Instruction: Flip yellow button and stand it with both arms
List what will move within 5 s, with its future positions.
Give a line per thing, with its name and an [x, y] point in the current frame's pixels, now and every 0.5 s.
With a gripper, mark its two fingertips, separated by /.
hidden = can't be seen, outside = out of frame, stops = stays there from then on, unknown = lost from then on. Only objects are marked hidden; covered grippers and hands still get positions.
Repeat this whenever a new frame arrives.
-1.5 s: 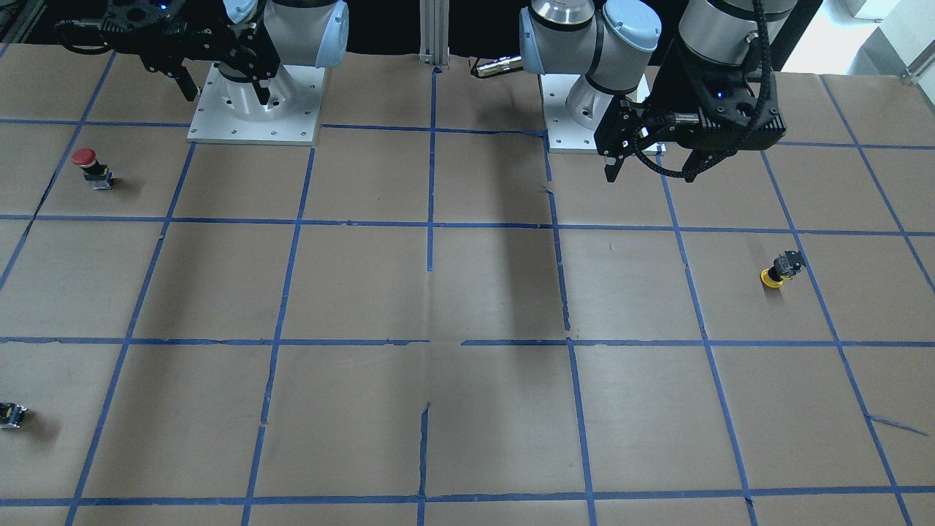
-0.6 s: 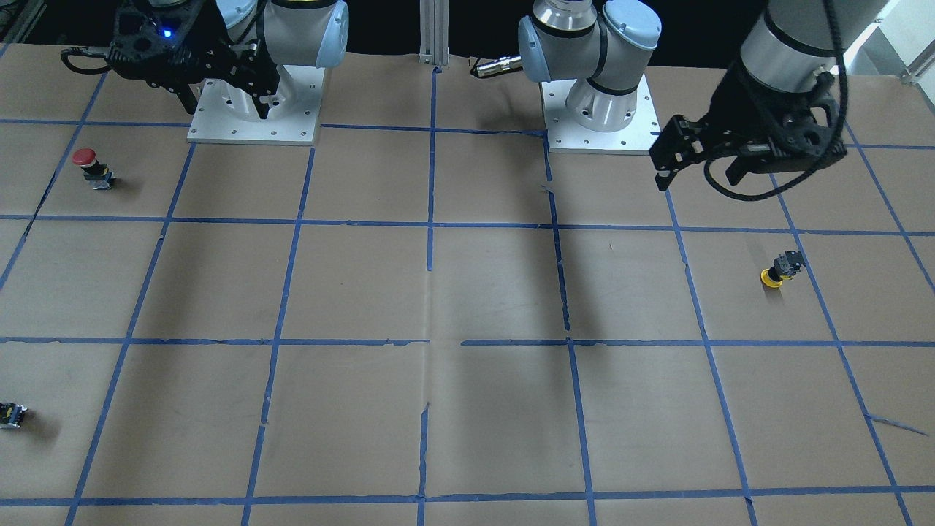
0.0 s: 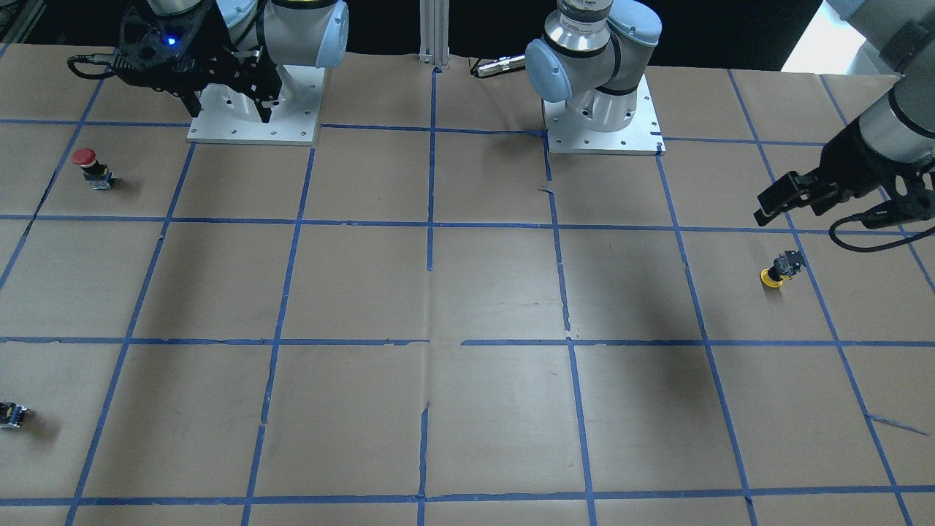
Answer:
yellow push button: [782, 270] [782, 270] [782, 270] [782, 270] [781, 269] [773, 259] [766, 249] [729, 227] [634, 181] [539, 136] [464, 59]
robot's left gripper: [808, 212]/[755, 221] [840, 253]/[793, 259] [820, 256]/[777, 259] [812, 254]/[769, 256] [807, 256]/[769, 258] [797, 263]/[781, 264] [802, 255]/[786, 256] [756, 221]/[739, 218] [659, 189]/[643, 178] [550, 140]/[539, 119] [486, 58]/[481, 20]
robot's right gripper: [267, 119]/[203, 114] [268, 121]/[204, 115] [266, 118]/[202, 112] [265, 117]/[200, 112] [265, 118]/[201, 112] [265, 115]/[201, 109] [267, 117]/[203, 112] [291, 119]/[237, 109] [331, 117]/[309, 88] [324, 127]/[323, 84] [308, 122]/[329, 70]

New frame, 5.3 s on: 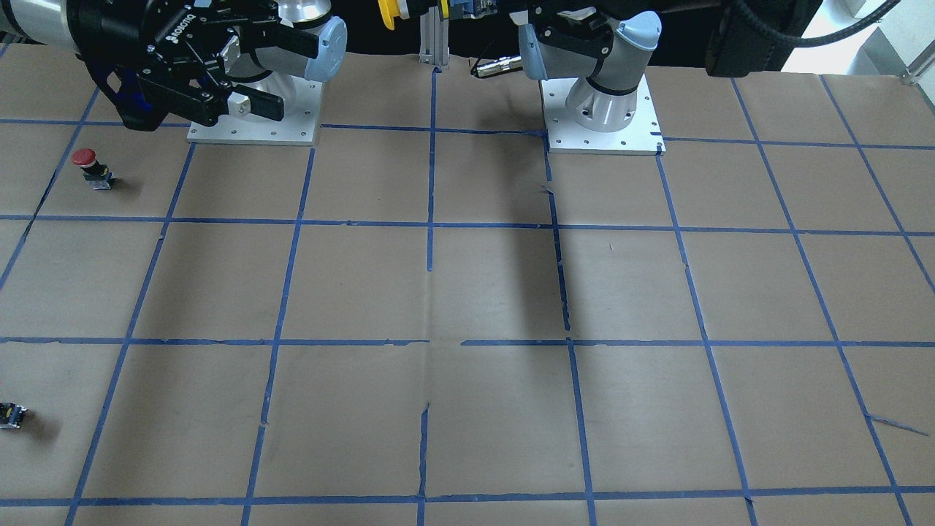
robot's left gripper: [470, 1]/outside outside [476, 8]/outside [465, 9]/outside [457, 10]/outside stops
robot's right gripper: [288, 109]/[320, 51] [270, 29]/outside [283, 17]/outside [321, 98]/[354, 21] [341, 91]/[371, 16] [348, 106]/[376, 29] [352, 74]/[379, 1] [371, 47]/outside [388, 48]/outside [389, 39]/outside [392, 36]/outside

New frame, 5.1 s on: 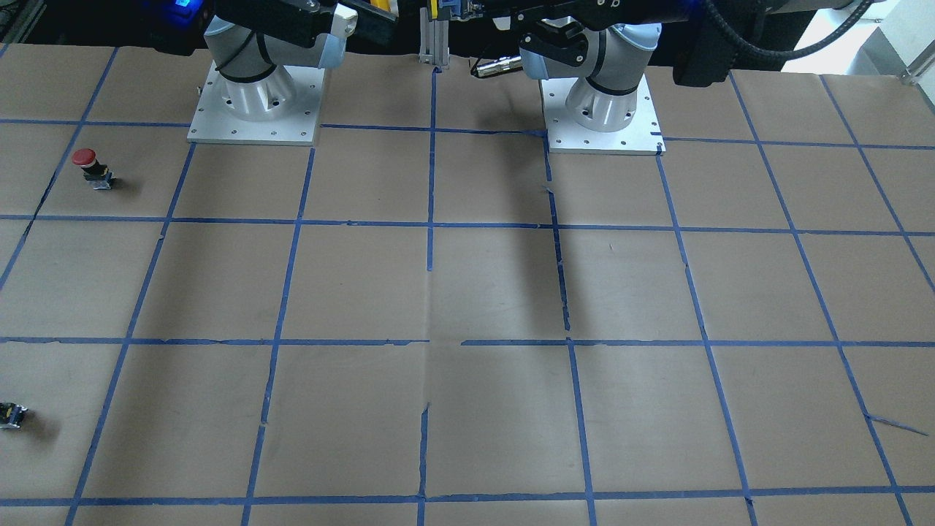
yellow push button: [419, 3] [401, 9] [382, 14] [363, 20] [308, 68] [250, 118] [192, 168] [126, 203] [73, 232] [67, 246] [62, 259]
robot's left gripper: [455, 7]/outside [456, 7]/outside [460, 17]/outside [490, 67]/outside [552, 154]/[516, 98] [622, 192]/[569, 169] [683, 186]/[614, 182] [676, 195]/[606, 192] [651, 192]/[581, 184] stops
robot's right gripper: [395, 34]/outside [408, 8]/outside [406, 9]/outside [348, 37]/[364, 2] [265, 99]/[287, 71] [265, 173]/[270, 154] [211, 177]/[192, 166] [146, 206]/[121, 199] [83, 231]/[58, 230] [67, 254]/[43, 255] [62, 262]/[39, 263]

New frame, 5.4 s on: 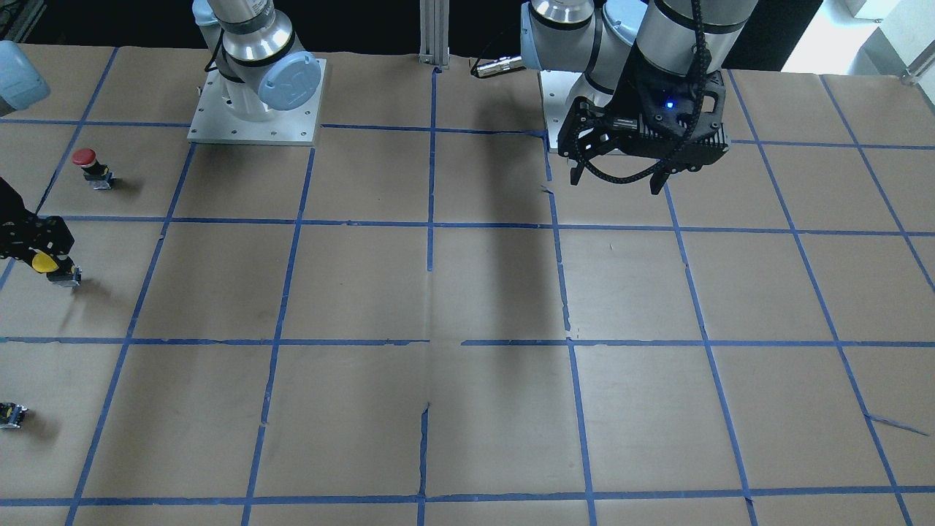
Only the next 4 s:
robot's left gripper: [649, 190]/[577, 182] [648, 190]/[576, 182] [644, 185]/[573, 179] [645, 183]/[574, 179] [672, 183]/[601, 181] [680, 184]/[608, 183] [674, 180]/[603, 180] stops
robot's right gripper: [71, 264]/[48, 265] [75, 265]/[53, 266] [78, 266]/[50, 267] [72, 247]/[21, 245] [73, 209]/[17, 202] [167, 196]/[103, 189] [280, 180]/[213, 178] [262, 173]/[195, 168] [258, 169]/[191, 163]

